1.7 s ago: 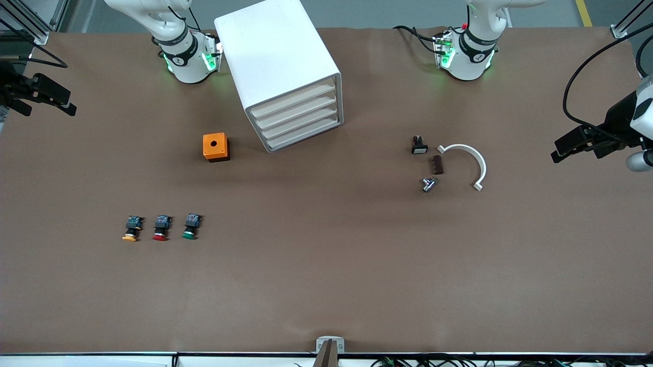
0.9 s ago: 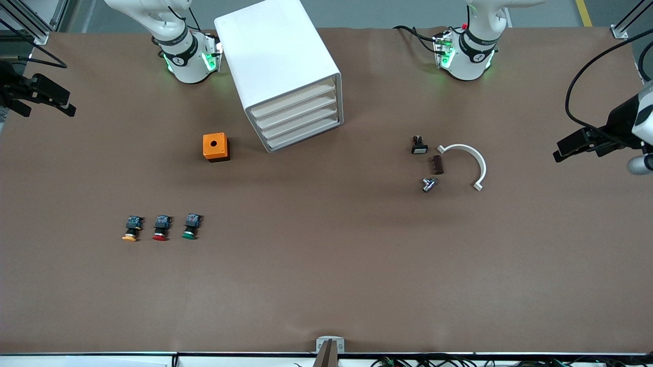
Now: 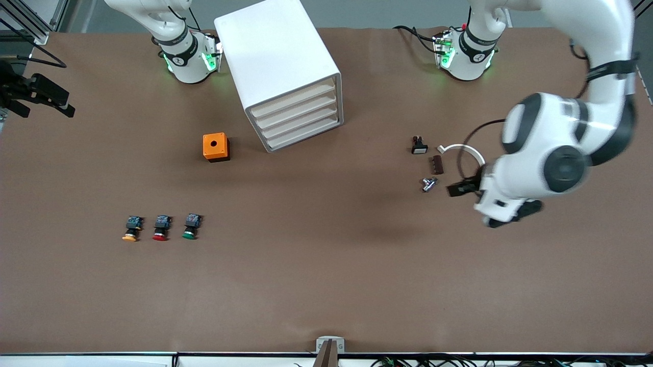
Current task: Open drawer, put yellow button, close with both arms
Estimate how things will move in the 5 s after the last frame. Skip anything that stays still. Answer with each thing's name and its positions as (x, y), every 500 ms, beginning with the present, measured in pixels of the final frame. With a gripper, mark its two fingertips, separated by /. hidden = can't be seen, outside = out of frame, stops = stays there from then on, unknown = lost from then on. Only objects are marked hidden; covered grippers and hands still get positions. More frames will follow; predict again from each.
white drawer: (281, 63) (281, 63) (281, 63) (281, 63) (281, 63) (281, 63) (281, 63) (281, 63) (287, 80) (297, 102) (302, 114)
robot's left gripper: (450, 188)/(481, 176) (379, 172)/(405, 156) (343, 167)/(358, 141) (329, 151)/(332, 124) (315, 131)/(313, 108) (305, 107)/(305, 96) (300, 92)/(300, 87) (299, 88)/(298, 86) (304, 99)/(303, 97) (319, 124)/(319, 122) (327, 135)/(327, 133)
robot's right gripper: (30, 114)/(72, 114) (31, 114)/(72, 114) (31, 114)/(72, 114) (31, 114)/(72, 114) (31, 114)/(73, 114) (31, 114)/(73, 114) (31, 114)/(73, 114) (30, 114)/(71, 113) (34, 121)/(75, 121) (41, 139)/(80, 139) (45, 152)/(82, 154)

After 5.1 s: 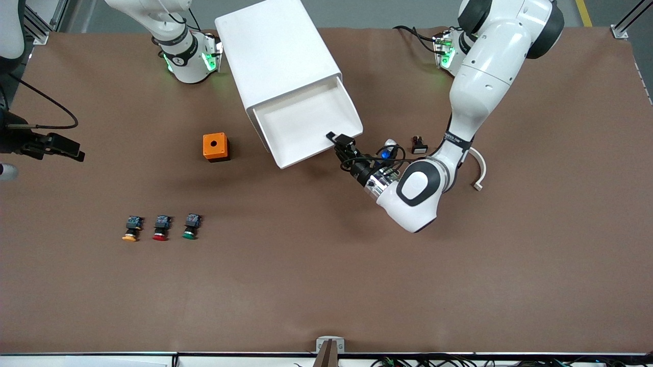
robot's left gripper: (328, 136)/(327, 134) (329, 143)/(329, 134) (329, 159)/(338, 135) (335, 176)/(353, 149) (345, 193)/(365, 169) (365, 206)/(388, 185) (375, 217)/(401, 199) (381, 219)/(408, 202) (385, 221)/(412, 204) stops
robot's right gripper: (44, 156)/(82, 157) (53, 176)/(89, 178) (69, 190)/(102, 192) (89, 202)/(119, 204) (99, 210)/(127, 214) (107, 217)/(134, 221) (116, 218)/(142, 222) (118, 222)/(144, 225) (122, 222)/(144, 225) (130, 223)/(141, 224) (126, 221)/(138, 223)

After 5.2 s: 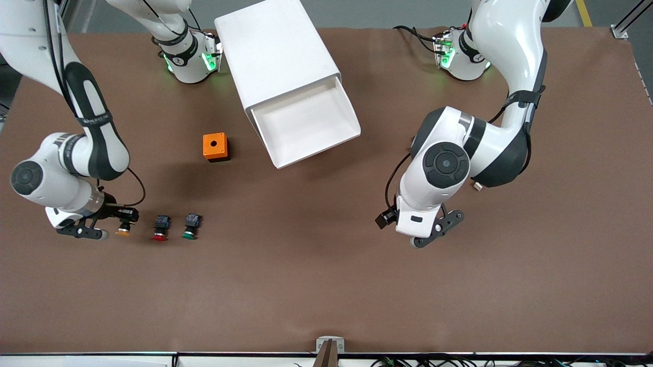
yellow push button: (126, 223) (136, 195) (169, 159) (215, 125) (255, 120) (294, 115) (328, 111) stops
robot's left gripper: (386, 222)/(413, 204) (386, 222)/(413, 204) (386, 222)/(413, 204) (385, 221)/(413, 204) (385, 221)/(413, 204) (385, 221)/(413, 204) (385, 221)/(412, 204) (385, 221)/(412, 204) (384, 221)/(412, 203) (373, 214)/(401, 198) (351, 197)/(380, 184)
robot's right gripper: (124, 216)/(135, 217) (138, 184)/(150, 188) (172, 147)/(184, 154) (224, 112)/(235, 121) (280, 97)/(289, 105) (311, 97)/(319, 106) (330, 104)/(337, 114) (330, 105)/(338, 114) (327, 98)/(343, 119) (316, 102)/(334, 124) (273, 116)/(298, 138)

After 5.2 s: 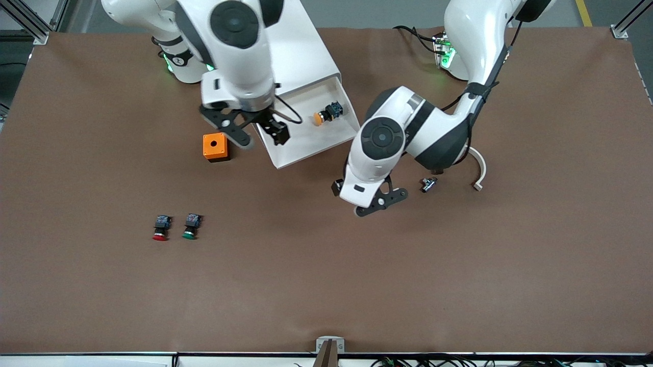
white drawer: (303, 116) (303, 116) (301, 112) (293, 93) (284, 73) (281, 65) stops
robot's left gripper: (344, 192)/(373, 179) (320, 170)/(350, 162) (308, 158)/(338, 151) (294, 142)/(322, 132) (285, 125)/(313, 116) (282, 118)/(309, 108) (281, 114)/(307, 104) (284, 122)/(310, 110) (298, 143)/(325, 128) (389, 144)/(422, 131) (489, 140)/(525, 131)
robot's right gripper: (251, 120)/(278, 141) (173, 135)/(206, 152) (113, 148)/(149, 158) (71, 152)/(109, 156) (51, 153)/(89, 154) (44, 153)/(83, 154) (44, 153)/(83, 154) (44, 152)/(83, 154) (40, 152)/(79, 154) (35, 150)/(75, 152) (28, 131)/(69, 133)

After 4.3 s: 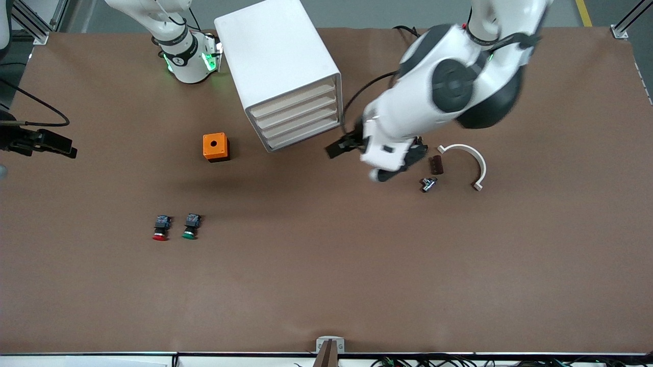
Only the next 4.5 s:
robot's left gripper: (328, 151)/(357, 135) (449, 137)/(483, 126) (522, 141)/(559, 134) (534, 136)/(573, 132) (530, 144)/(567, 140) (547, 154)/(587, 150) (549, 159)/(589, 155) (558, 159)/(600, 155) stops
robot's right gripper: (34, 152)/(74, 154) (33, 144)/(73, 145) (28, 124)/(69, 125) (32, 121)/(72, 122) (31, 119)/(71, 120) (30, 118)/(71, 119) (36, 111)/(78, 111) (35, 114)/(77, 113) (39, 111)/(80, 111) (34, 107)/(76, 107)

